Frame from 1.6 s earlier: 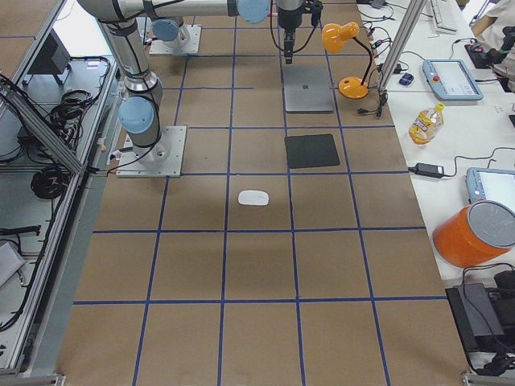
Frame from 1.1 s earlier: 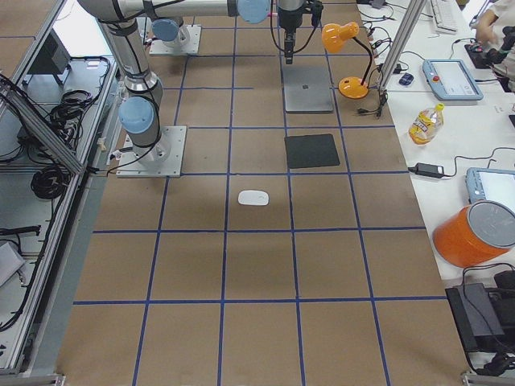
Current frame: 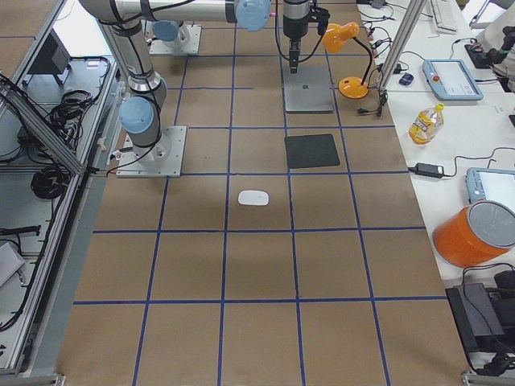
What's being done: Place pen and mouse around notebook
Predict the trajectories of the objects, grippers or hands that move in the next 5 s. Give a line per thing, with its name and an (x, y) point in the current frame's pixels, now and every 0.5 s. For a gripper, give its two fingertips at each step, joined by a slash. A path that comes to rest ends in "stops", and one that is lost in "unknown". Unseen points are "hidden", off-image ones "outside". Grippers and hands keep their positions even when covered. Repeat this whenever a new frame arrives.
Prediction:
white computer mouse: (253, 198) (253, 198) (253, 198) (253, 198) (253, 198) (253, 198) (253, 198) (253, 197) (254, 196) (282, 172) (314, 144)
robot's left gripper: outside outside outside outside outside outside outside outside outside outside/(264, 8) (267, 6)/(268, 14)
robot's right gripper: (295, 54)/(294, 71) (300, 74)/(299, 93) (295, 90)/(294, 110) (280, 128)/(280, 150) (259, 165)/(258, 187) (252, 181)/(251, 201) (253, 186)/(252, 206) (253, 189)/(253, 206) (254, 191)/(253, 204) (275, 176)/(276, 190) (315, 136)/(319, 148)

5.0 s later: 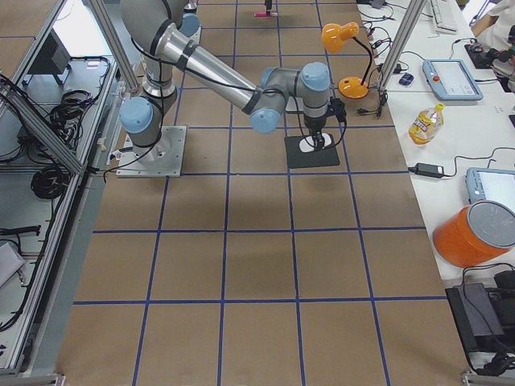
pink pen: (266, 14) (266, 14) (266, 14) (266, 14) hidden hidden hidden (277, 16) (276, 36) (275, 54) (271, 66)
robot's left gripper: (267, 6)/(268, 15) (268, 7)/(269, 15) (268, 10)/(269, 17) (267, 12)/(267, 17) (267, 13)/(267, 16) (268, 12)/(268, 13) (271, 4)/(272, 6) (280, 12)/(281, 14) (280, 32)/(282, 33) (276, 52)/(279, 53) (268, 67)/(271, 68)
robot's right gripper: (315, 136)/(320, 148) (319, 132)/(322, 143) (315, 142)/(318, 153) (313, 142)/(317, 156) (311, 125)/(315, 142) (299, 82)/(299, 99) (283, 43)/(281, 58) (282, 37)/(281, 51) (284, 37)/(284, 52) stops

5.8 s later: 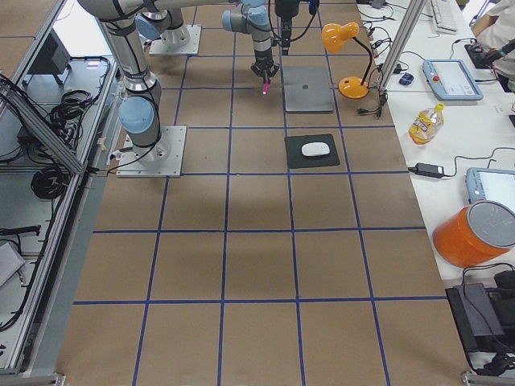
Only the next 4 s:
robot's left gripper: (266, 81)/(269, 82) (264, 85)/(268, 85) (260, 78)/(275, 80) (266, 58)/(279, 64) (269, 37)/(280, 46) (271, 19)/(277, 30) (267, 0)/(268, 12) outside outside

